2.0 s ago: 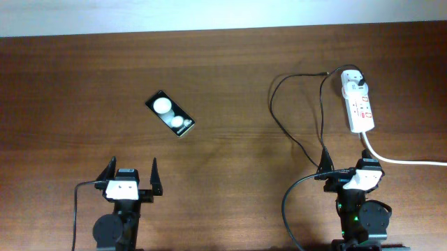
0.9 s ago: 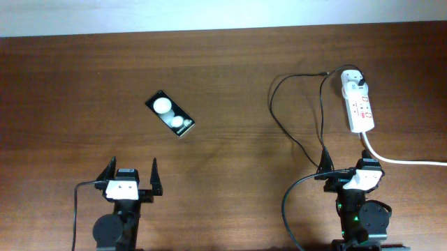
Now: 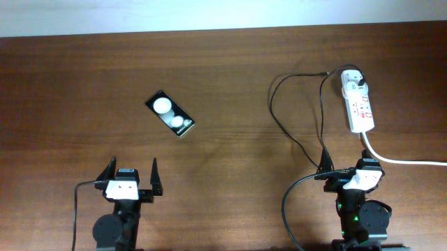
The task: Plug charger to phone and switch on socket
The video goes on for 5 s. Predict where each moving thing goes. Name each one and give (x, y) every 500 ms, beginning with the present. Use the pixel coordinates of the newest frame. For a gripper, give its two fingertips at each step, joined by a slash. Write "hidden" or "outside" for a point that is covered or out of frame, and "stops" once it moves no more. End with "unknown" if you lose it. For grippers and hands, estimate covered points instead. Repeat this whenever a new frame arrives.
robot's left gripper: (116, 159)/(154, 160) (122, 164)/(159, 166) (118, 171)/(156, 173) (118, 173)/(157, 176) (117, 173)/(156, 175) (116, 176)/(155, 178) (118, 176)/(157, 177) (121, 162)/(159, 163) (119, 150)/(157, 152) (134, 150)/(168, 151) (138, 153)/(172, 154)

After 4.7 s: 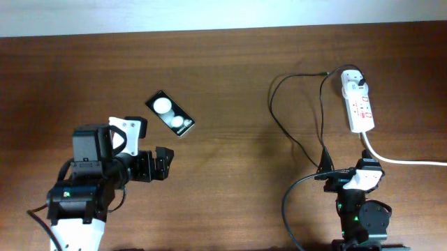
robot's left gripper: (138, 153)/(172, 154) (135, 146)/(170, 146) (141, 142)/(177, 139) (139, 143)/(175, 138) (152, 135)/(187, 131) (152, 133)/(187, 129) (151, 135)/(186, 131) (149, 130)/(184, 126) (152, 120)/(186, 115) (159, 114)/(192, 109) (158, 123)/(189, 111)

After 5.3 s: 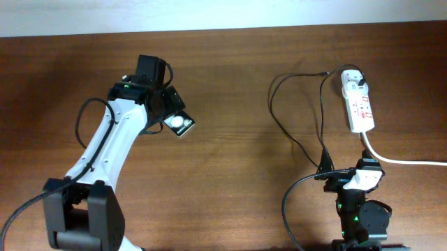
black smartphone: (170, 113) (170, 113) (170, 113) (170, 113) (170, 113) (170, 113) (170, 113) (170, 114) (173, 119) (176, 103) (179, 88)
robot's left gripper: (146, 124)/(175, 106) (148, 118)/(175, 99) (152, 109)/(178, 90) (152, 111)/(179, 92) (150, 109)/(174, 89) (151, 124)/(171, 102) (162, 125)/(182, 104) (162, 122)/(178, 108) (165, 124)/(184, 113) (158, 97)/(180, 85) (168, 86)/(191, 75)

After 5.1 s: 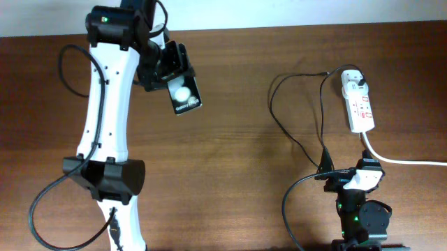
black smartphone: (180, 86) (194, 99) (197, 114) (197, 115) (197, 115) (202, 115) (206, 114) (206, 113) (205, 113) (210, 113) (224, 116)
robot's left gripper: (171, 86)/(195, 75) (185, 96)/(209, 88) (187, 117)/(210, 109) (188, 117)/(210, 108) (188, 117)/(211, 108) (193, 119)/(215, 107) (198, 118)/(219, 105) (197, 119)/(216, 103) (196, 119)/(215, 103) (200, 118)/(216, 100) (219, 123)/(236, 105)
robot's right gripper: (326, 148)/(363, 151) (326, 148)/(363, 151) (325, 148)/(361, 151) (309, 151)/(316, 156) (300, 146)/(317, 162) (290, 146)/(306, 160) (283, 148)/(297, 166) (280, 148)/(293, 167) (278, 132)/(290, 145) (242, 132)/(257, 141) (231, 117)/(242, 124)

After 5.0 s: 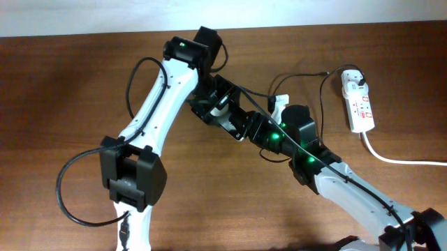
black smartphone: (225, 116) (233, 117) (240, 117) (233, 128) (230, 128) (224, 126) (224, 126) (222, 123) (210, 111) (192, 100) (223, 125)
robot's left gripper: (221, 124)/(238, 105) (226, 127)/(244, 109) (182, 129)/(211, 110) (191, 138)/(218, 116) (210, 144)/(224, 110) (207, 136)/(213, 111) (213, 127)/(217, 113) (216, 120)/(217, 115) (198, 102)/(198, 101) (186, 87)/(187, 86) (228, 118)/(229, 118)
robot's right gripper: (232, 118)/(241, 124) (236, 123)/(237, 124) (245, 120)/(245, 121) (237, 129)/(238, 130) (235, 129)/(235, 129) (224, 127)/(224, 128) (224, 126)/(224, 127) (225, 124)/(225, 124) (225, 115)/(225, 136) (230, 154)/(248, 162) (281, 178)/(308, 185)

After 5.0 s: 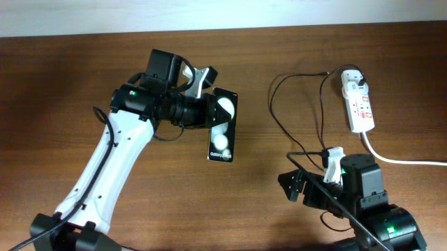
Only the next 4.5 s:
black smartphone: (223, 125) (222, 126) (221, 126) (219, 126) (218, 127) (218, 128) (217, 128) (217, 128) (219, 120) (241, 88)
black charger cable: (311, 112) (311, 112) (311, 112) (312, 114) (313, 117) (316, 123) (319, 129) (321, 129) (328, 134) (318, 157)
robot's left gripper: (228, 118)/(229, 118) (227, 119)/(227, 119) (226, 119)/(226, 119) (224, 120)/(225, 120) (223, 121)/(224, 121) (222, 121)/(223, 121) (222, 121)/(223, 121) (222, 121)/(223, 121) (222, 113)/(223, 112) (244, 78)/(245, 78)
robot's right gripper: (281, 178)/(308, 185) (287, 161)/(317, 172) (285, 78)/(312, 93) (299, 63)/(317, 81) (298, 72)/(304, 81) (261, 119)/(273, 122) (271, 107)/(284, 109) (274, 106)/(275, 106) (284, 104)/(284, 104) (269, 152)/(269, 152)

